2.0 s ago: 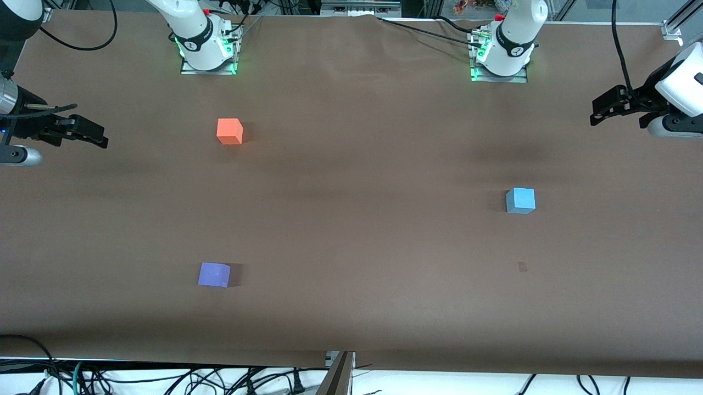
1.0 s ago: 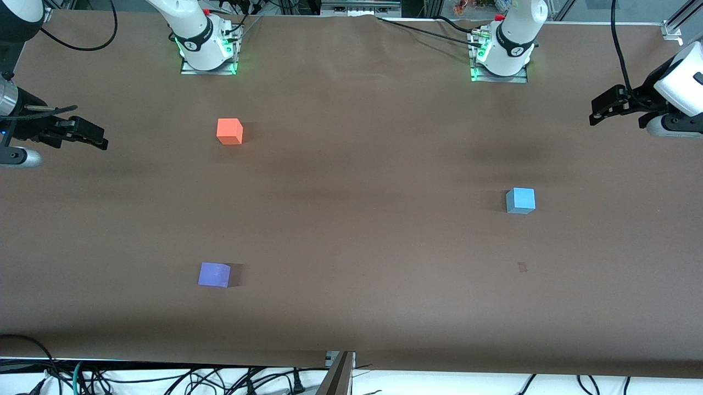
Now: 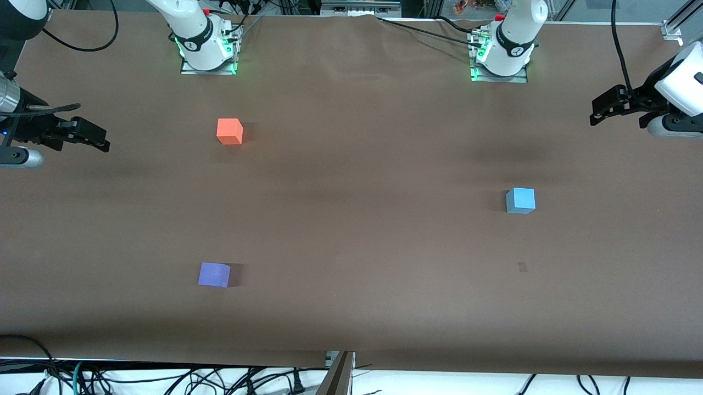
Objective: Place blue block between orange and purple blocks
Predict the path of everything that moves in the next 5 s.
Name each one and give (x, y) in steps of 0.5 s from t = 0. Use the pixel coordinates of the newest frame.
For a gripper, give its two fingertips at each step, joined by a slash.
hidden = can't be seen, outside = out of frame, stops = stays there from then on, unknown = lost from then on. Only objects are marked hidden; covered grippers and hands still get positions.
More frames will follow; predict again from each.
robot's left gripper: (592, 121)/(637, 123) (592, 121)/(637, 123) (591, 120)/(636, 122) (583, 117)/(628, 119) (581, 115)/(627, 118) (581, 115)/(627, 118) (577, 115)/(623, 116) (568, 132)/(612, 133) (555, 161)/(593, 162) (549, 195)/(584, 196) (522, 218)/(553, 219)

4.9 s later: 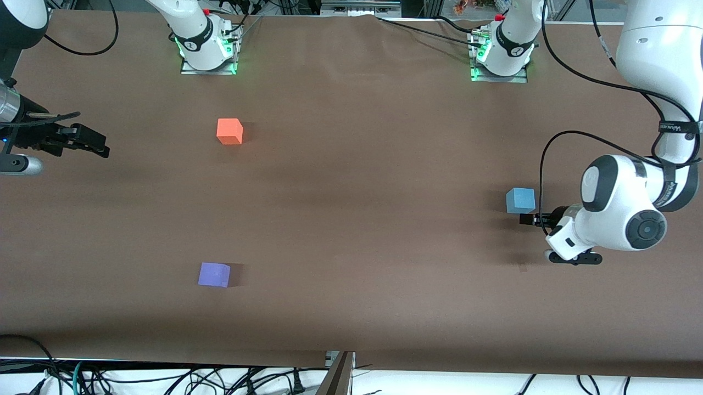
light blue block: (521, 201) (521, 201) (521, 201) (521, 201) (521, 201) (517, 202) (447, 181) (386, 173) (336, 176) (314, 179) (309, 187)
robot's left gripper: (522, 218)/(553, 219) (511, 212)/(541, 215) (509, 201)/(539, 205) (509, 199)/(538, 204) (510, 200)/(534, 204) (511, 202)/(529, 206) (460, 189)/(479, 190) (352, 162)/(370, 157) (316, 177)/(332, 170) (311, 180)/(326, 172) (302, 191)/(317, 183)
robot's right gripper: (63, 152)/(105, 153) (63, 152)/(106, 154) (64, 152)/(106, 154) (63, 153)/(105, 154) (64, 153)/(106, 154) (63, 153)/(105, 154) (64, 157)/(106, 158) (68, 165)/(109, 167) (64, 171)/(103, 174) (71, 180)/(109, 184) (78, 190)/(115, 194)

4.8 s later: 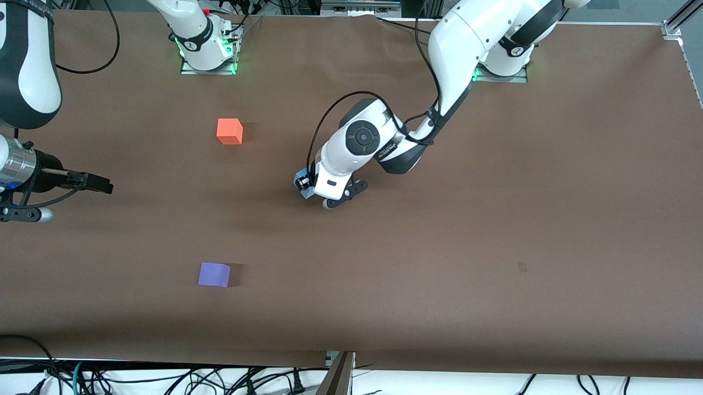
light blue block: (308, 183) (311, 192) (311, 195) (312, 198) (312, 198) (312, 198) (312, 198) (312, 198) (312, 198) (307, 203) (284, 207)
robot's left gripper: (302, 185)/(317, 177) (303, 192)/(319, 184) (302, 194)/(325, 184) (323, 199)/(351, 188) (395, 187)/(430, 178) (476, 162)/(514, 160) (539, 121)/(581, 120) (560, 140)/(601, 136) (568, 142)/(610, 139) (586, 164)/(628, 159) (584, 165)/(626, 161)
robot's right gripper: (73, 184)/(110, 189) (96, 200)/(131, 203) (104, 204)/(138, 207) (144, 212)/(178, 215) (196, 212)/(228, 219) (268, 205)/(296, 218) (284, 201)/(311, 213) (294, 198)/(321, 210) (296, 194)/(322, 205) (300, 196)/(317, 203) (277, 204)/(295, 211)

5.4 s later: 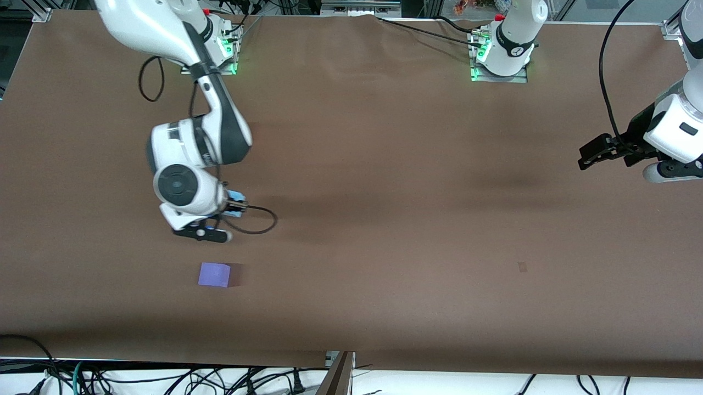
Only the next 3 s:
robot's right gripper: (214, 203)/(235, 207) (203, 197)/(221, 199) (202, 201)/(225, 202) (168, 199)/(204, 199) (126, 172)/(168, 172) (93, 152)/(137, 151) (64, 131)/(108, 134)

